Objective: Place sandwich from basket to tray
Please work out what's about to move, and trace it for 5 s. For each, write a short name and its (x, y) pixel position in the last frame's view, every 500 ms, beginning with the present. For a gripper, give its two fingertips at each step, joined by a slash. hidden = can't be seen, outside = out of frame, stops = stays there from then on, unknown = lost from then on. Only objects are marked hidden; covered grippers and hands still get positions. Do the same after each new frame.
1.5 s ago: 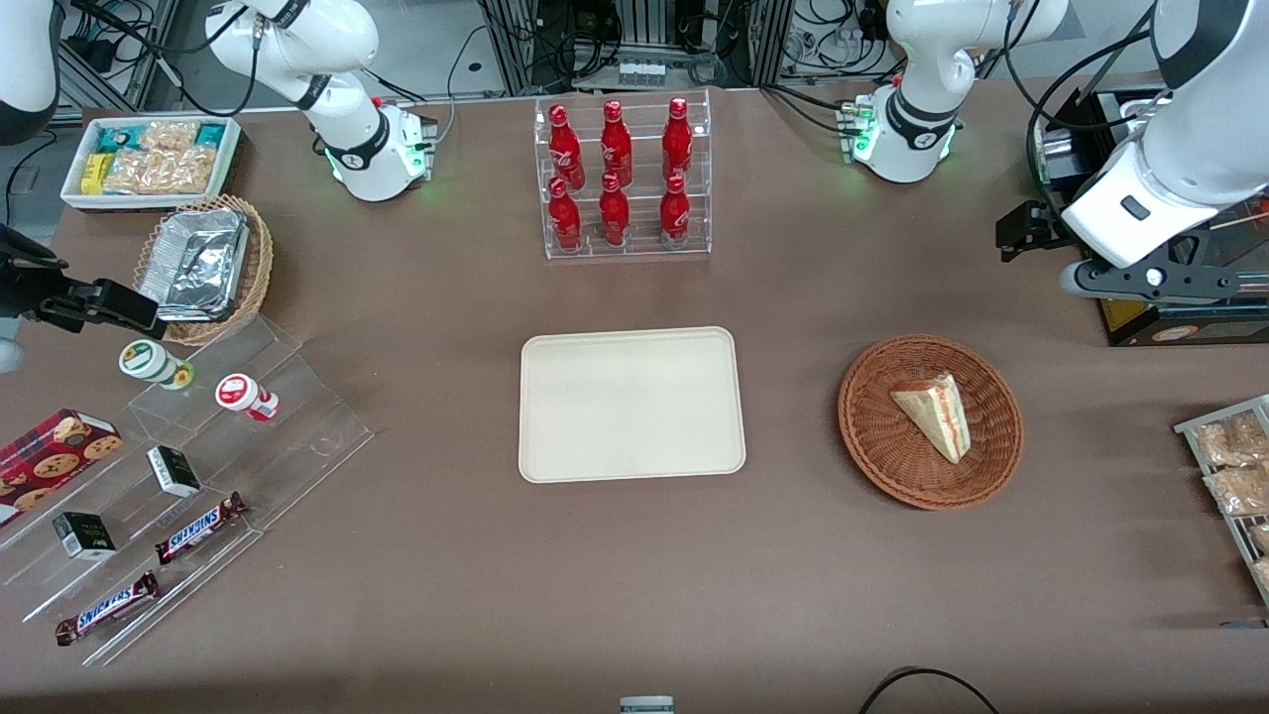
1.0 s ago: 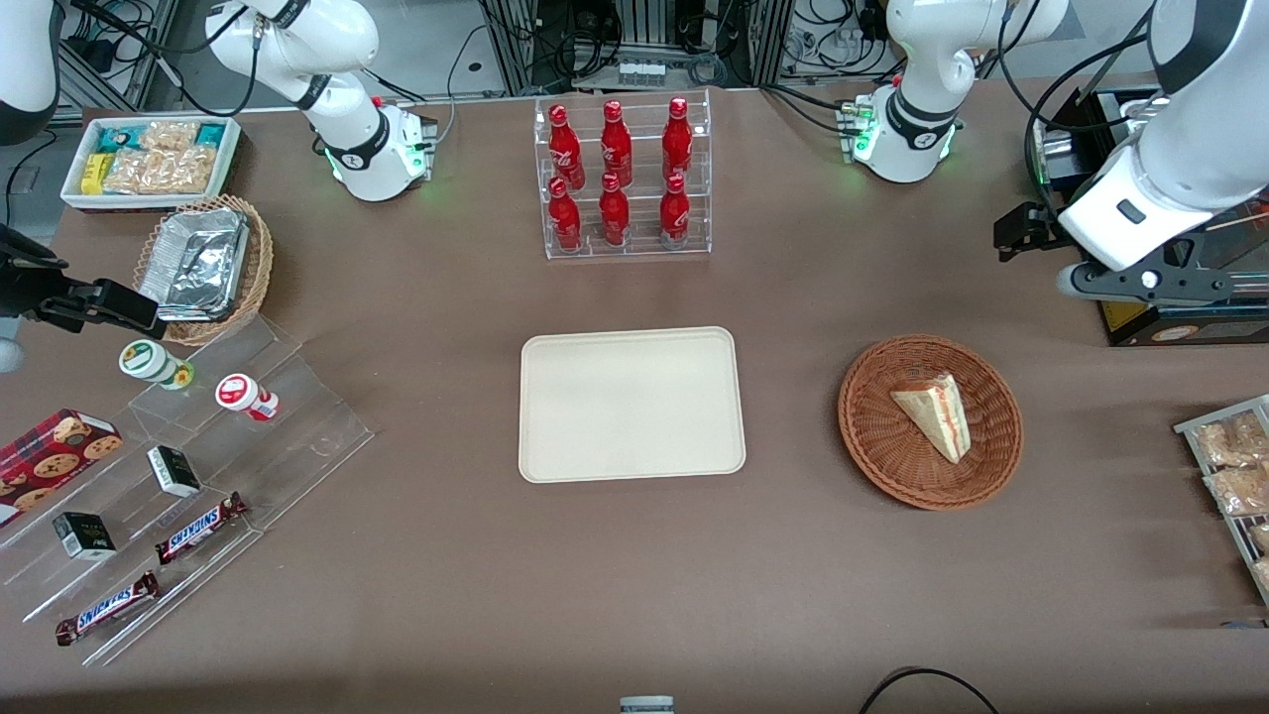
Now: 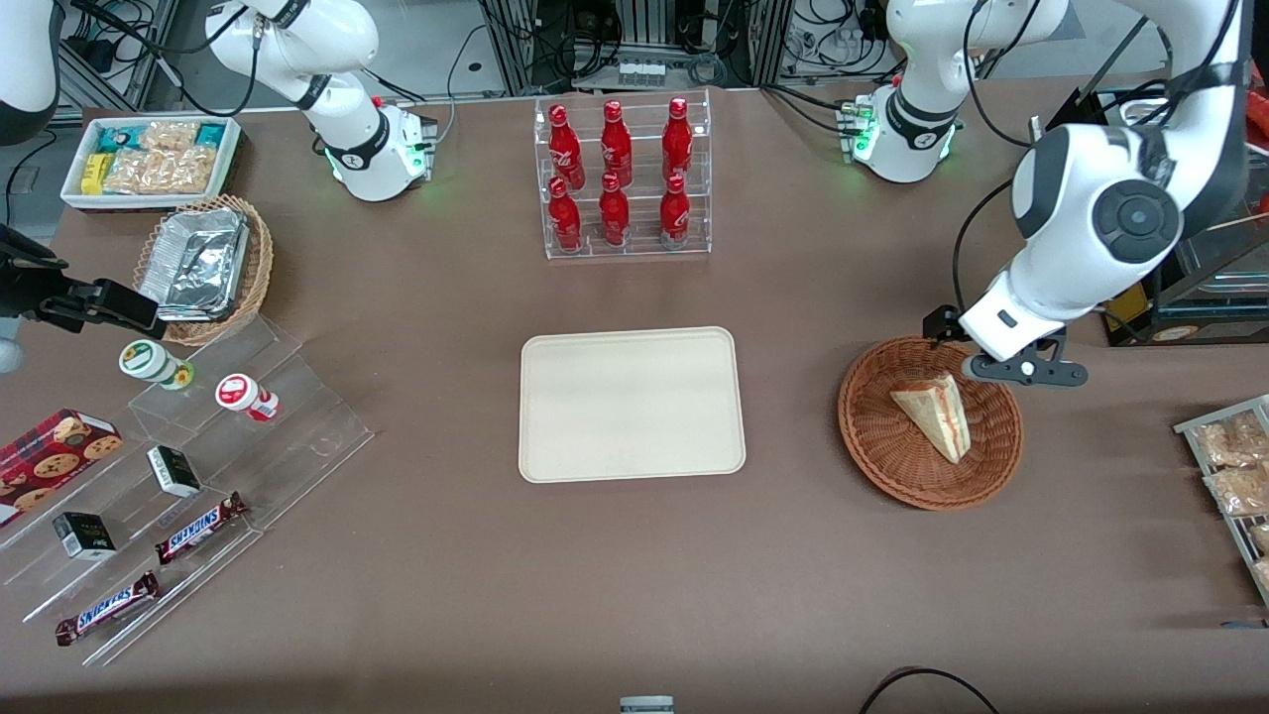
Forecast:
triangular sandwich: (936, 413) (936, 413) (936, 413) (936, 413) (930, 414) (918, 416) (845, 412) (734, 401) (655, 394) (638, 394) (635, 396)
gripper: (936, 344)/(1001, 350) (941, 373)/(1000, 374) (933, 404)/(979, 380) (924, 411)/(962, 378) (916, 413)/(951, 382) (917, 406)/(931, 395) (847, 396)/(856, 392) (727, 370)/(737, 369) (647, 367)/(656, 366) (627, 374)/(637, 372) (627, 379)/(636, 377)

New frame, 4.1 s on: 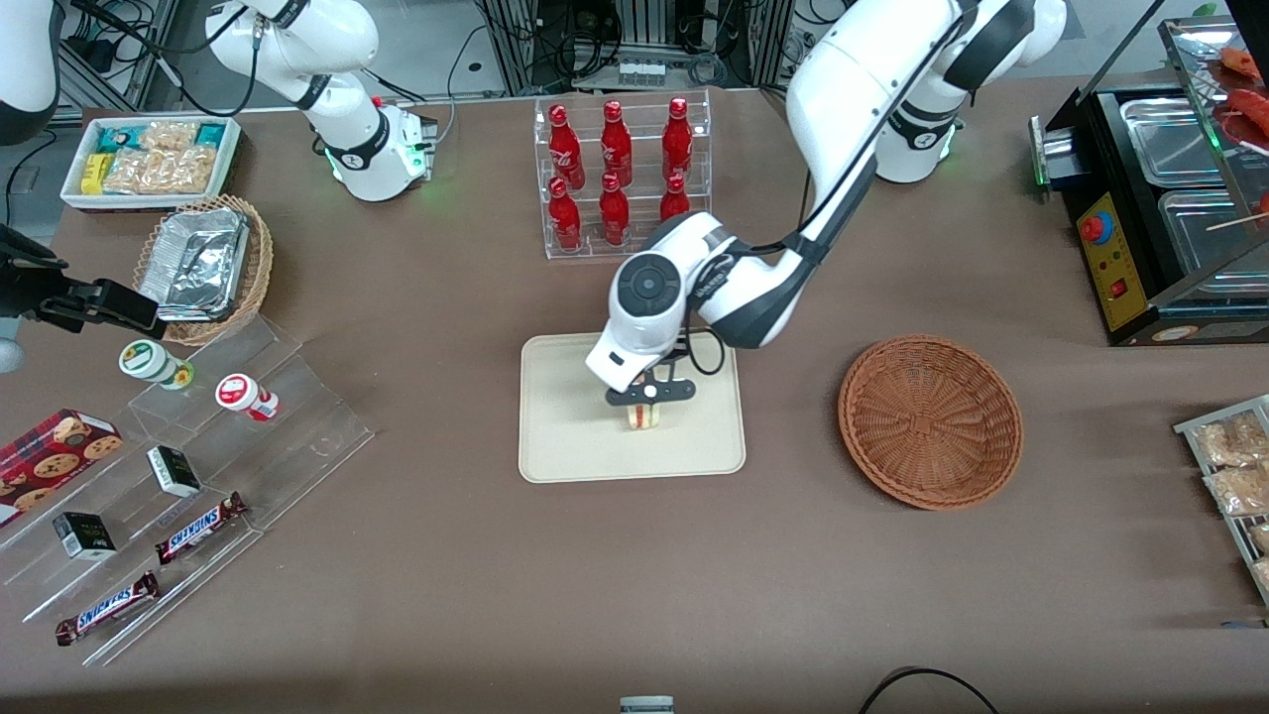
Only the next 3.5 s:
gripper: (638, 367)/(648, 366) (627, 376)/(636, 375) (628, 379)/(636, 377) (608, 384)/(648, 377) (594, 386)/(650, 377) (636, 384)/(698, 375) (735, 383)/(803, 384) (856, 370)/(927, 380)

